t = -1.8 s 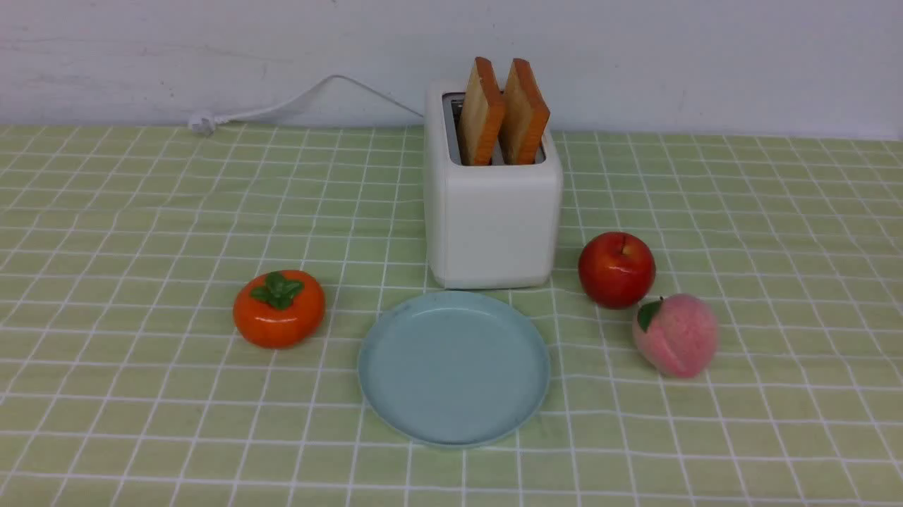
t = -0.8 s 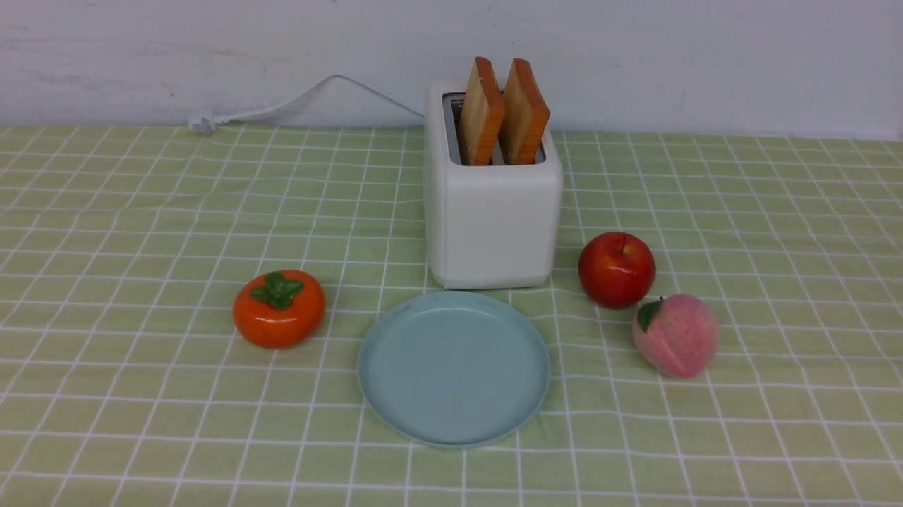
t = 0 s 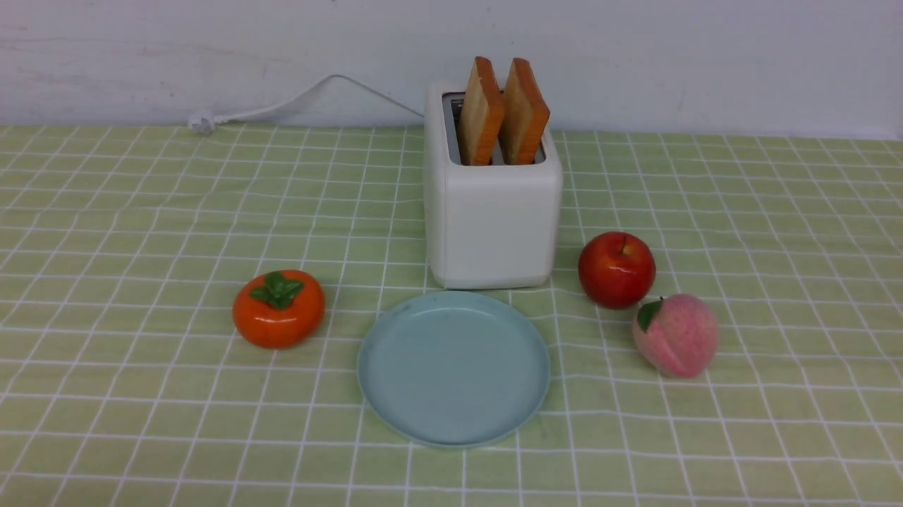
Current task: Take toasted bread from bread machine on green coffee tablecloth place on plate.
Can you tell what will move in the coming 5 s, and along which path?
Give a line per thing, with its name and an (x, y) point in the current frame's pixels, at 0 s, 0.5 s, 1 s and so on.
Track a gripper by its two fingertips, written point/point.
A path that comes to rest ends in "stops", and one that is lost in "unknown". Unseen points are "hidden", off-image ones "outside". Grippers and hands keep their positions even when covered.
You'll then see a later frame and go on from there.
slice of toast: (481, 120) (481, 120) (481, 120) (481, 120) (481, 120) (478, 111) (475, 101) (472, 91) (527, 63) (488, 246) (461, 319)
robot's left gripper: outside outside (170, 273)/(170, 273) (407, 141)/(408, 141) (474, 118)/(524, 124) (467, 109)/(514, 114) (472, 117)/(503, 120) (475, 105)/(486, 106) outside (466, 215)/(478, 216) (475, 304)/(486, 302)

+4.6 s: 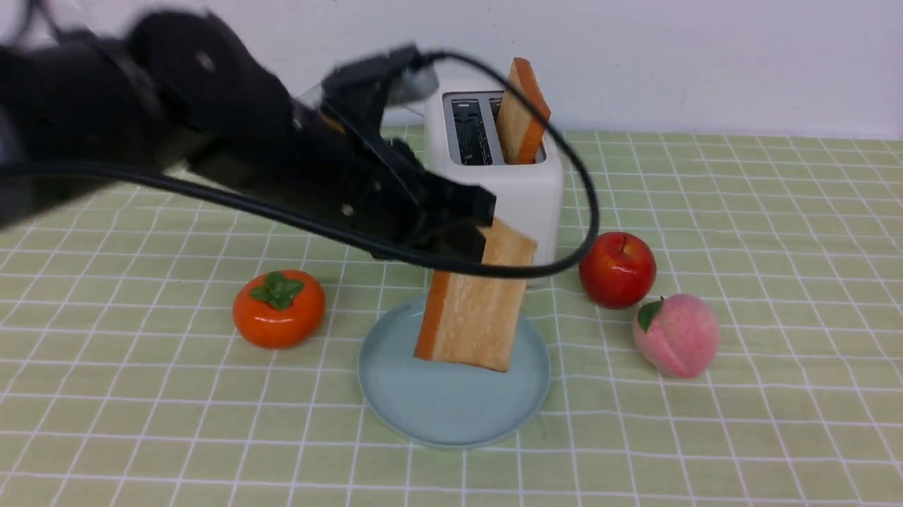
slice of toast: (476, 293) (457, 325) (439, 357) (427, 376) stops
slice of toast: (523, 118) (523, 118) (523, 118) (523, 118) (523, 118) (523, 118) (523, 118) (525, 117) (528, 140) (514, 226) (443, 314)
robot's left gripper: (464, 247)/(475, 247) (475, 302)/(485, 300) (406, 312)/(465, 311) (332, 218)/(355, 218) (211, 316)/(211, 316) (127, 448)/(127, 448) stops
robot's right gripper: outside outside outside outside (835, 273)/(837, 272) (594, 122)/(602, 120) (522, 98)/(574, 99) (529, 108)/(545, 108) (545, 21)/(559, 22) (542, 175)/(553, 175) (451, 271)/(460, 275)

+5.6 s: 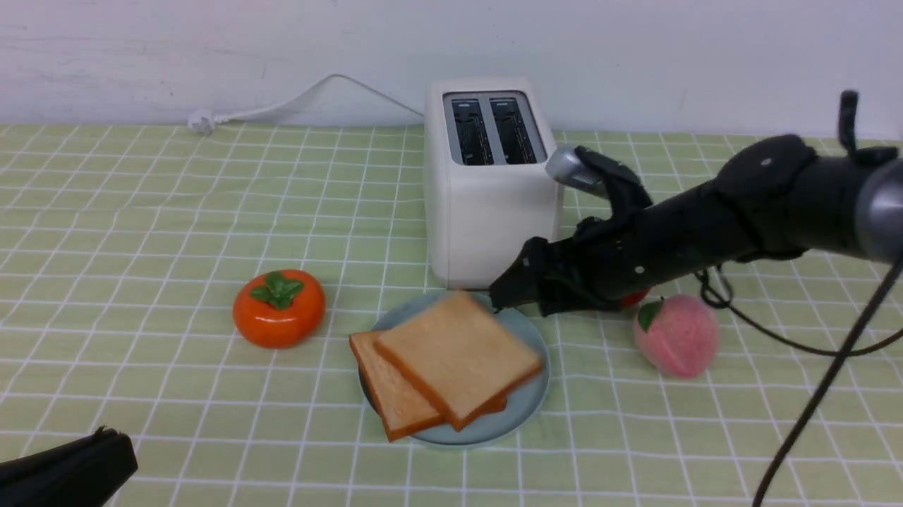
robot's left gripper: (125, 447)/(125, 447) (124, 450)/(124, 450) (62, 475)/(62, 475) outside outside outside outside (59, 494)/(59, 494) outside outside outside
robot's right gripper: (494, 296)/(537, 303) (710, 255)/(730, 251) outside outside outside outside stops

